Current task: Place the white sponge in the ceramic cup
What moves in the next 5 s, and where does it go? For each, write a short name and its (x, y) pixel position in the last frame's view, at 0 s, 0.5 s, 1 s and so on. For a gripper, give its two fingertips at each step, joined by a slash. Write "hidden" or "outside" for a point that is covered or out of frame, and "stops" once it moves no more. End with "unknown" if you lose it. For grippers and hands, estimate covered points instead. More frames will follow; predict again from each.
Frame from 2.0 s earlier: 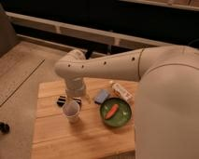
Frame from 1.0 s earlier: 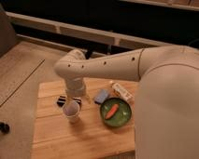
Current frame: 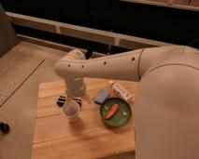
robot's right gripper: (69, 104)/(89, 102) (69, 96)/(88, 97) (72, 89)/(90, 95) (75, 88)/(93, 94) (90, 80)/(106, 86) (101, 74)/(116, 82) (101, 76)/(116, 83) (102, 84)/(115, 91) (97, 88)/(110, 93) (94, 90)/(108, 93) (96, 91)/(109, 94)

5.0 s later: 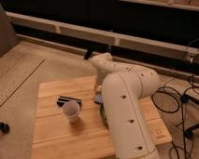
blue-grey sponge: (102, 97) (102, 97) (102, 97) (102, 96) (99, 88) (93, 77) (86, 72) (80, 72) (76, 71) (72, 71) (70, 81)
robot's right gripper: (96, 91)/(109, 94) (99, 92)/(108, 93) (103, 91)/(104, 91) (103, 89)/(104, 89) (101, 80)/(102, 80) (94, 67)/(95, 67) (85, 63)/(86, 63) (80, 63)/(81, 63) (78, 59)/(79, 59) (69, 60)/(70, 60) (66, 68)/(67, 68)

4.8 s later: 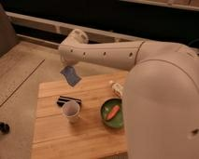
blue-grey sponge: (71, 76) (68, 87) (68, 89) (66, 98) (66, 104) (63, 103) (62, 103) (65, 104) (65, 105) (66, 105) (68, 106)
robot's right gripper: (67, 64)/(69, 64) (64, 76)/(65, 76) (63, 79)/(65, 78) (58, 87)/(59, 87) (60, 91)/(62, 91) (58, 89)/(59, 89) (53, 90)/(54, 89) (58, 88)/(60, 88) (56, 91)/(57, 90) (57, 92)/(58, 91) (60, 93)/(67, 91)

